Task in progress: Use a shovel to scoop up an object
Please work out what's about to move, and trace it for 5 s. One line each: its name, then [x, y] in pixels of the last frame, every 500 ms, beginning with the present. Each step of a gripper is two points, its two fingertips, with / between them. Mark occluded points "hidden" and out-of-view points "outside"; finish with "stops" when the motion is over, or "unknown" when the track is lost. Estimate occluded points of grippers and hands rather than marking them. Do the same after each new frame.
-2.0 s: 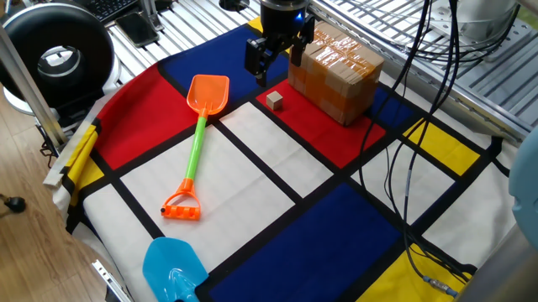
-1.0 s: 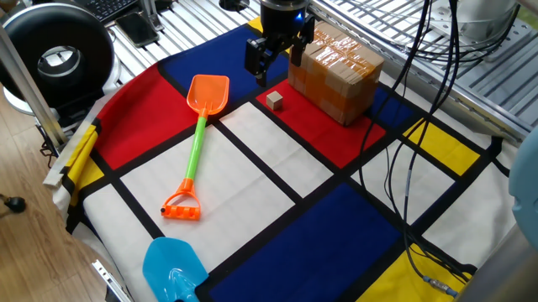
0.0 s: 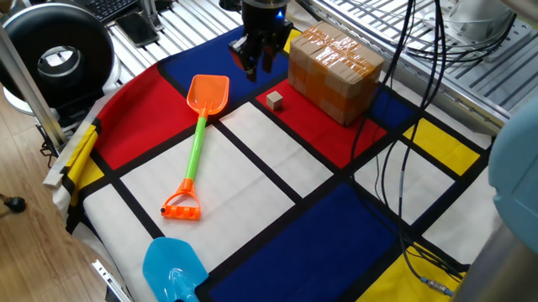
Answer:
gripper: [250, 80]/[265, 72] [245, 79]/[261, 69] [243, 79]/[259, 67] [232, 80]/[246, 66] [205, 78]/[217, 67] [203, 81]/[219, 64] [220, 83]/[234, 67] [226, 83]/[241, 69] [225, 80]/[238, 70] [218, 78]/[229, 70] [224, 77]/[233, 70]

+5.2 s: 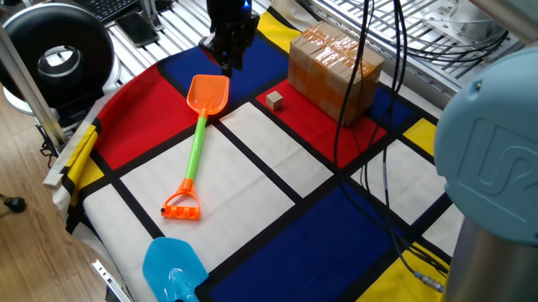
gripper: [226, 77]/[237, 69] [230, 77]/[241, 69] [226, 78]/[236, 69] [219, 81]/[233, 71] [213, 82]/[227, 70] [207, 81]/[221, 70] [207, 82]/[221, 70] [203, 85]/[218, 74] [203, 96]/[220, 84] [205, 99]/[223, 87] [193, 102]/[213, 91]

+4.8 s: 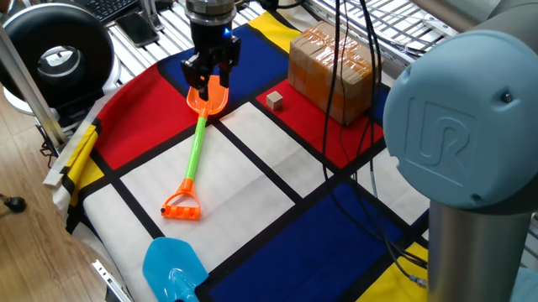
gripper: [204, 99]/[222, 87] [191, 102]/[211, 91] [189, 99]/[209, 88] [184, 97]/[205, 88] [183, 97]/[204, 88] [184, 98]/[204, 88] [184, 99]/[204, 89] [180, 105]/[199, 94] [183, 108]/[201, 97] [179, 113]/[196, 101] [178, 115]/[194, 102]

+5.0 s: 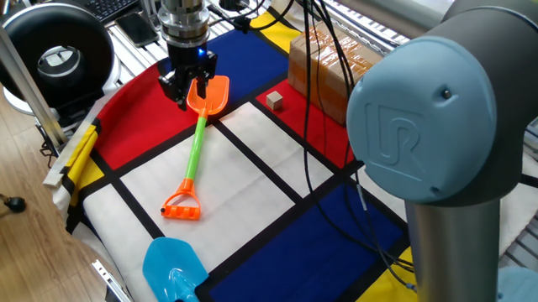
orange toy shovel with green shaft: [198, 146] [198, 146] [198, 146] [198, 146] [198, 146] [200, 145] [208, 143] stops
gripper: [183, 109]/[201, 97] [177, 114]/[194, 102] [179, 115]/[194, 101] [177, 114]/[190, 99] [173, 118]/[185, 102] [172, 122]/[185, 106] [174, 125]/[187, 109] [185, 129]/[197, 113] [199, 128]/[210, 112] [203, 124]/[214, 108] [196, 117]/[208, 101]

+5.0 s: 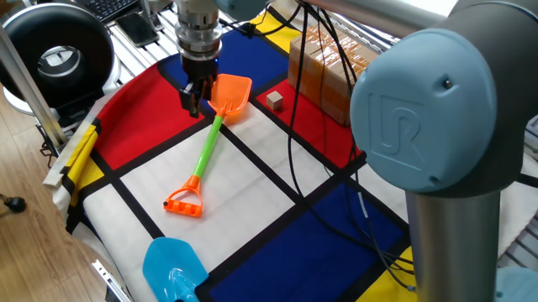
orange toy shovel with green shaft: [210, 143] [210, 143] [210, 143] [210, 143] [213, 148] [219, 156] stops
gripper: [195, 116]/[206, 100] [193, 115]/[205, 100] [195, 116]/[208, 100] [195, 116]/[208, 101] [193, 119]/[207, 104] [199, 123]/[212, 108] [205, 132]/[218, 116] [211, 139]/[225, 122] [211, 140]/[226, 123] [218, 141]/[230, 123] [223, 142]/[232, 122]

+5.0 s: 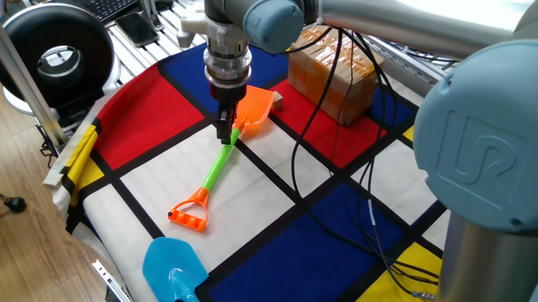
gripper: [226, 142]/[232, 119] [226, 141]/[231, 118] [221, 141]/[226, 117] [220, 141]/[224, 117] [223, 140]/[226, 115] [230, 137]/[229, 111] [231, 141]/[226, 115] [231, 143]/[222, 116] [230, 148]/[217, 121] stops

